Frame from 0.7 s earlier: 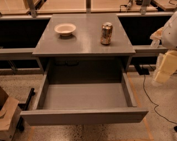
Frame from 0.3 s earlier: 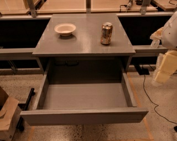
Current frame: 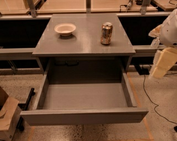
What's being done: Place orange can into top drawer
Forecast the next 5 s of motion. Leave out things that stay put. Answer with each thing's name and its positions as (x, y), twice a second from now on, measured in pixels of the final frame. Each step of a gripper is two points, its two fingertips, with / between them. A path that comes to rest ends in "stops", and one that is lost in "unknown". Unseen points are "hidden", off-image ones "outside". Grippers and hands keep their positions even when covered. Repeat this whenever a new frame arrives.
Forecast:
orange can: (106, 34) (106, 34) (106, 34) (106, 34) (106, 34) (106, 34) (106, 34) (107, 33) (107, 33) (109, 36) (110, 43)
robot gripper: (152, 78)/(149, 35) (139, 72)/(141, 34) (130, 68)/(134, 36) (122, 64)/(130, 35) (116, 55)/(125, 29) (109, 47)/(121, 23) (102, 40)/(116, 20) (100, 37)/(107, 26) (101, 36)/(105, 28) (102, 38)/(106, 31) (104, 47)/(108, 38)

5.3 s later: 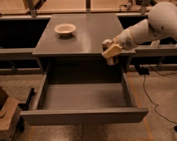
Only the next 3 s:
orange can: (110, 52) (109, 55) (109, 59) (108, 71) (106, 79) (105, 85) (103, 92)
robot gripper: (103, 55)/(107, 46) (102, 58)/(106, 49) (102, 62)/(106, 53) (102, 74)/(106, 65) (101, 82)/(105, 72) (100, 89)/(103, 78) (100, 96)/(102, 85)

